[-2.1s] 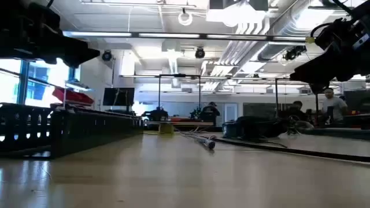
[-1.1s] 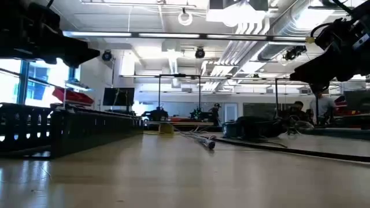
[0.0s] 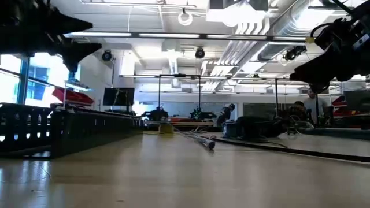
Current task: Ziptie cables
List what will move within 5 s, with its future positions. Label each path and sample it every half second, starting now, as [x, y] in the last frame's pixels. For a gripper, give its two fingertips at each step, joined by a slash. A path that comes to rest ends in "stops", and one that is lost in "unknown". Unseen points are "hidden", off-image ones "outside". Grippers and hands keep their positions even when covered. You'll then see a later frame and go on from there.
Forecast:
black slotted metal rack: [71, 129] [71, 129] [71, 129] [71, 129] [71, 129] [54, 130] [38, 130] [35, 131] stops
left gripper: [92, 25]/[102, 46] [123, 16]/[125, 41] [153, 7]/[148, 37] [167, 26]/[155, 51] [157, 87]/[140, 95] [135, 98]/[125, 103] [113, 110]/[110, 112] [173, 108]/[174, 104] [201, 144]/[212, 138] [207, 148]/[213, 148] outside

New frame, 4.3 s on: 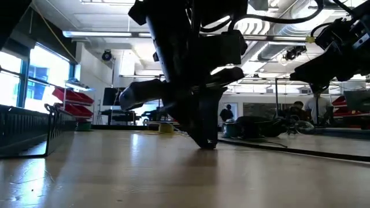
multicolored cable bundle: [194, 136] hidden hidden hidden hidden hidden [239, 135] [245, 139] [249, 142] stops
left gripper: [207, 148]/[213, 148] outside outside outside outside outside [174, 65]/[172, 76] [167, 69]/[163, 81] [168, 76]/[162, 90] [174, 80]/[169, 96] [173, 77]/[168, 94]
right gripper: [290, 76]/[290, 78] [290, 76]/[290, 78] [290, 76]/[290, 78] [290, 76]/[290, 78] [290, 76]/[290, 78] [290, 76]/[290, 78] [290, 70]/[289, 74] [291, 57]/[287, 63] [291, 49]/[286, 57] outside outside

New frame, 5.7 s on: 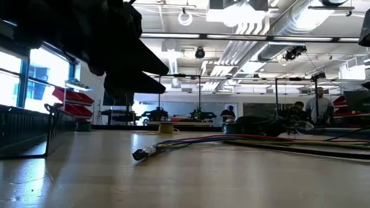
black zip tie: [288, 150] [294, 152] [257, 123] [246, 118] [238, 116] [231, 113] [224, 98] [222, 98] [220, 99] [220, 106] [223, 106]
left gripper: [168, 71]/[165, 90] [202, 24]/[201, 44] [268, 72]/[259, 81] [270, 96]/[263, 101] [264, 106]/[260, 109] [257, 112]/[255, 114] [247, 87]/[245, 90] [244, 88]/[243, 90] [240, 89]/[239, 92] [233, 96]/[231, 99] [229, 101]/[228, 105]
right gripper: outside outside [307, 109]/[302, 108] [288, 103]/[283, 101] [277, 100]/[272, 98] [267, 97]/[263, 95] [277, 61]/[273, 58] [247, 57]/[244, 53] [223, 59]/[220, 54] [220, 78]/[218, 75] [223, 75]/[219, 71]

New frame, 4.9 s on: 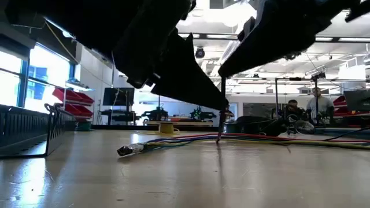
black zip tie: [223, 106] [224, 103] [220, 104] [216, 106] [213, 106] [209, 110] [211, 113] [207, 118] [204, 122] [207, 122] [208, 122]
left gripper: [228, 104]/[227, 107] [234, 91]/[231, 94] [232, 90]/[230, 93] [228, 94]/[226, 96] [224, 95]/[222, 98] [224, 108]/[223, 111] [228, 112]/[226, 115] [224, 116]/[222, 120] [222, 122]/[220, 125] [225, 124]/[223, 128] [225, 120]/[223, 124]
right gripper: [223, 77]/[219, 72] [224, 69]/[221, 65] [218, 77]/[215, 74] [211, 90]/[207, 87] [203, 121]/[197, 117] [202, 134]/[197, 131] [197, 134]/[193, 131] [190, 133]/[186, 129] [196, 130]/[192, 127] [205, 131]/[201, 129] [219, 133]/[210, 132]

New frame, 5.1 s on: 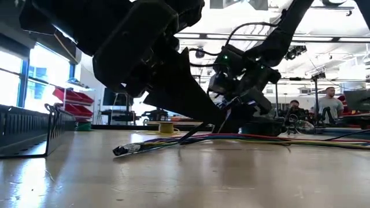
black zip tie: [208, 122] [215, 116] [219, 116] [223, 116] [220, 113] [205, 107] [204, 108] [203, 109] [202, 110] [199, 110] [198, 110]
left gripper: [224, 119]/[223, 122] [225, 116]/[223, 120] [233, 111]/[231, 114] [240, 105]/[239, 109] [238, 99]/[237, 102] [221, 91]/[220, 94] [223, 91]/[221, 94] [224, 91]/[223, 95] stops
right gripper: [222, 133]/[212, 132] [226, 119]/[223, 116] [219, 116]/[214, 113] [211, 113]/[205, 110] [206, 118]/[200, 116] [203, 135]/[199, 133] [199, 134]/[195, 131] [195, 134]/[191, 130] [193, 133]/[188, 127] [195, 133]/[191, 121] [195, 133]/[192, 130]

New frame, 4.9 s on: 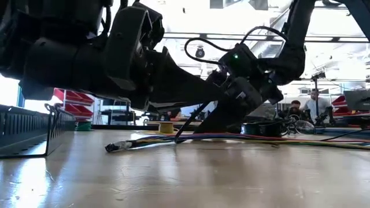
black zip tie: [199, 110] [197, 111] [195, 112] [195, 113] [197, 115] [197, 122] [197, 141] [197, 140] [197, 124] [192, 108] [197, 106]
left gripper: [224, 94]/[222, 97] [223, 95]/[222, 99] [223, 96]/[221, 100] [223, 97]/[221, 100] [223, 97]/[221, 101] [220, 108]/[219, 110] [211, 141]/[212, 137] [211, 140]/[213, 136] [215, 114]/[216, 110] [219, 70]/[218, 68] [230, 57]/[229, 54]
right gripper: [197, 133]/[193, 132] [187, 131]/[186, 125] [179, 128]/[180, 120] [180, 129]/[176, 118] [182, 131]/[172, 116] [178, 127]/[170, 115] [169, 116]/[166, 110] [173, 122]/[168, 116] [175, 125]/[172, 122] [184, 130]/[180, 128] [189, 131]/[185, 129]

